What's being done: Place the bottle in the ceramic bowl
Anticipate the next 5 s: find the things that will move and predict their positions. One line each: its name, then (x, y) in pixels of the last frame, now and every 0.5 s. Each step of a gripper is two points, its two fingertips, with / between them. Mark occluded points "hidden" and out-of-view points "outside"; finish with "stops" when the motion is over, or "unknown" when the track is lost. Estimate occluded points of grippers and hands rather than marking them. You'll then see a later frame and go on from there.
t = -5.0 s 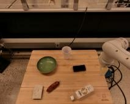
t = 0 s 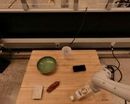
clear plastic bottle with white label: (83, 92) (82, 91) (80, 89) (79, 87) (78, 85) (77, 83) (76, 81) (75, 79) (74, 78) (73, 76) (72, 74)
robot's right gripper: (94, 98)/(87, 84) (92, 91)/(90, 87) (92, 89)/(90, 85) (94, 90)/(90, 81) (92, 86)/(89, 80) (88, 81)/(88, 80) (87, 79)/(86, 77) (86, 76)/(85, 75) (84, 74)/(83, 73) (81, 71)/(80, 70) (78, 68)/(77, 67)

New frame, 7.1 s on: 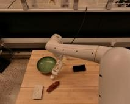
clear plastic bottle with white label: (57, 68) (56, 68) (54, 66) (52, 64) (50, 62) (49, 61) (48, 62) (48, 62) (49, 62) stops
robot's right gripper: (61, 62)/(60, 61) (61, 61)/(60, 61) (59, 60)/(58, 59) (57, 56)/(56, 56) (56, 55)/(55, 54) (54, 55)/(53, 55) (56, 58)/(50, 54) (57, 59)/(48, 53) (55, 58)/(51, 55) (53, 57)/(53, 57) (54, 57)/(53, 57)

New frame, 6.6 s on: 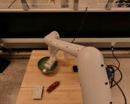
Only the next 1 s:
robot's right gripper: (56, 59)/(53, 57) (58, 60)/(49, 55) (58, 59)/(48, 54)

